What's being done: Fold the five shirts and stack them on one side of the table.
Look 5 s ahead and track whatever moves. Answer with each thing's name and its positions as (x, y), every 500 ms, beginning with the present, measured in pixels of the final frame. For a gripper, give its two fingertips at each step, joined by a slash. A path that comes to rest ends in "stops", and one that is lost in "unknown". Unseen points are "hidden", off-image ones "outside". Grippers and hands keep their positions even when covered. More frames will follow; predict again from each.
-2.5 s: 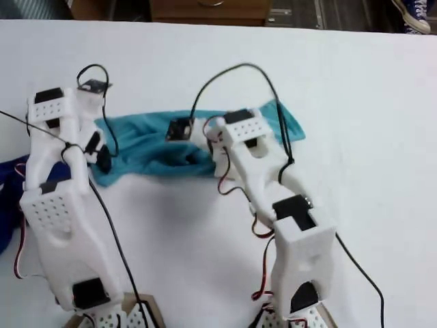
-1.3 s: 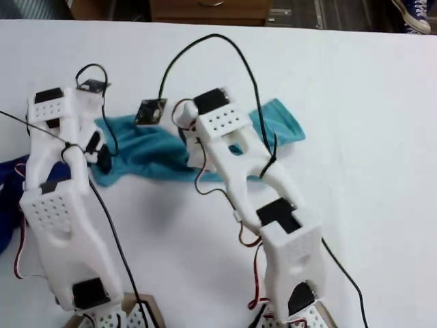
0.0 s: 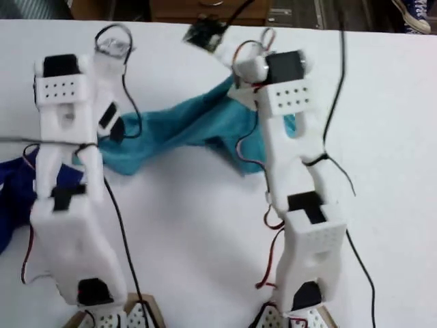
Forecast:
teal shirt: (195, 131) (225, 120) (229, 123) (231, 128) (231, 131) (232, 131) (232, 131) (233, 130) (232, 126) (236, 118) (251, 108)
left gripper: (119, 141)/(113, 139) (144, 184)/(127, 169) (122, 187)/(104, 172) (75, 178)/(56, 170) (45, 171)/(26, 169) outside outside outside outside (89, 185)/(68, 179) (159, 175)/(140, 164)
right gripper: (235, 89)/(240, 93) (276, 65)/(281, 70) (297, 72)/(303, 77) (274, 84)/(280, 93) (197, 124)/(205, 137) (136, 174)/(145, 190) (131, 176)/(140, 191) (132, 164)/(140, 173) (135, 135)/(140, 140) (158, 88)/(165, 93) (228, 44)/(234, 51)

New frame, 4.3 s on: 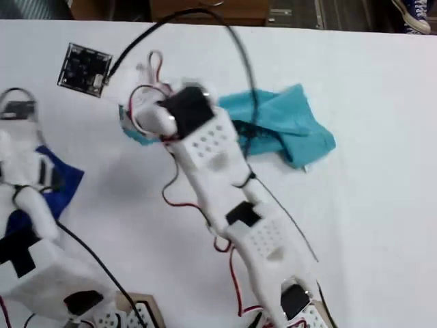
teal shirt: (230, 122) (246, 110) (256, 107) (263, 107) (269, 108) (268, 111) (226, 93) (229, 84) (296, 119) (307, 150) (301, 160)
left gripper: (60, 186)/(37, 183) (134, 183)/(114, 172) (191, 152)/(171, 146) (207, 138)/(191, 135) (213, 131)/(203, 129) (216, 115)/(210, 113) (164, 63)/(157, 61) (165, 56)/(157, 55) (226, 107)/(219, 103) (222, 131)/(209, 125) (157, 114)/(135, 109)
right gripper: (128, 109)/(135, 115) (203, 55)/(210, 61) (255, 44)/(261, 51) (278, 42)/(284, 49) (297, 39)/(302, 46) (283, 43)/(289, 49) (257, 45)/(263, 51) (303, 46)/(309, 53) (389, 68)/(394, 75) (380, 99)/(383, 111) (304, 108)/(306, 125)

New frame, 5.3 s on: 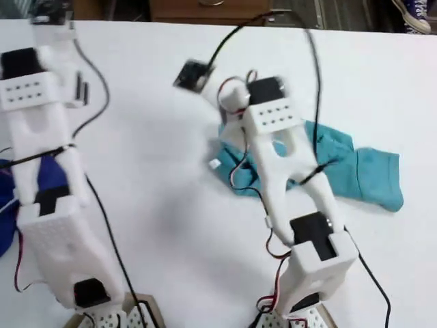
teal shirt: (302, 161) (301, 161) (301, 160) (299, 160) (298, 160) (296, 159) (295, 159) (259, 138) (270, 156) (277, 158) (280, 155)
left gripper: (89, 106)/(68, 106) (60, 109)/(42, 112) (55, 109)/(36, 113) (55, 111)/(37, 114) (56, 112)/(37, 115) (56, 112)/(37, 115) (56, 113)/(38, 115) (102, 145)/(85, 139) (151, 160)/(135, 147) (180, 181)/(170, 163) (201, 174)/(193, 157)
right gripper: (225, 127)/(231, 141) (210, 144)/(220, 159) (207, 132)/(217, 146) (202, 133)/(211, 147) (201, 130)/(209, 141) (202, 125)/(209, 133) (203, 119)/(208, 124) (226, 77)/(232, 83) (273, 90)/(276, 100) (310, 94)/(312, 104) (324, 93)/(326, 103)

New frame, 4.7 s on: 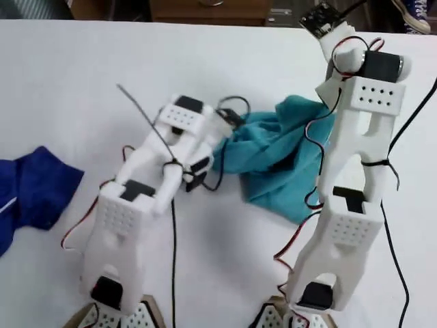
teal shirt: (279, 156) (281, 155) (283, 155) (284, 156) (284, 155) (275, 145) (248, 128) (220, 110) (213, 146) (205, 167) (207, 178)
left gripper: (189, 191)/(182, 171) (208, 163)/(201, 148) (228, 161)/(220, 149) (231, 166)/(225, 158) (228, 159)/(223, 154) (203, 128)/(198, 123) (164, 114)/(159, 110) (125, 101)/(119, 96) (128, 132)/(122, 126) (133, 178)/(127, 173) (125, 184)/(120, 179)
right gripper: (324, 93)/(326, 103) (324, 93)/(326, 103) (324, 93)/(326, 103) (324, 93)/(326, 103) (319, 91)/(322, 101) (304, 85)/(308, 93) (295, 77)/(300, 84) (286, 69)/(292, 76) (267, 96)/(272, 103) (254, 124)/(259, 138) (226, 144)/(233, 160)

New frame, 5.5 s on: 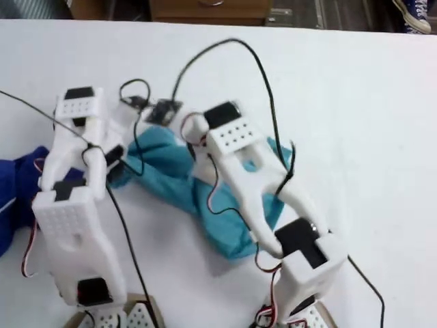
right gripper: (193, 162)/(203, 178) (234, 189)/(242, 206) (236, 193)/(244, 210) (234, 190)/(242, 206) (230, 184)/(237, 197) (230, 185)/(237, 199) (231, 188)/(238, 202) (231, 189)/(238, 203) (231, 193)/(238, 206) (230, 196)/(236, 206) (228, 198)/(235, 205)

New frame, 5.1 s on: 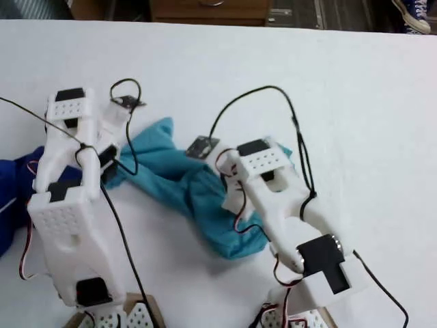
teal shirt: (208, 188) (212, 172) (221, 146) (228, 141) stops
left gripper: (110, 179)/(104, 174) (111, 167)/(105, 162) (112, 147)/(106, 143) (135, 134)/(117, 128) (138, 121)/(115, 116) (126, 124)/(104, 115) (141, 128)/(121, 119) (134, 118)/(121, 114) (132, 111)/(119, 109) (136, 110)/(119, 109) (141, 119)/(127, 118)
right gripper: (228, 199)/(234, 205) (239, 156)/(245, 162) (254, 102)/(260, 108) (275, 82)/(281, 88) (284, 75)/(290, 81) (284, 75)/(290, 81) (284, 75)/(290, 81) (284, 75)/(290, 81) (284, 75)/(289, 81) (283, 75)/(288, 81) (279, 76)/(285, 82)

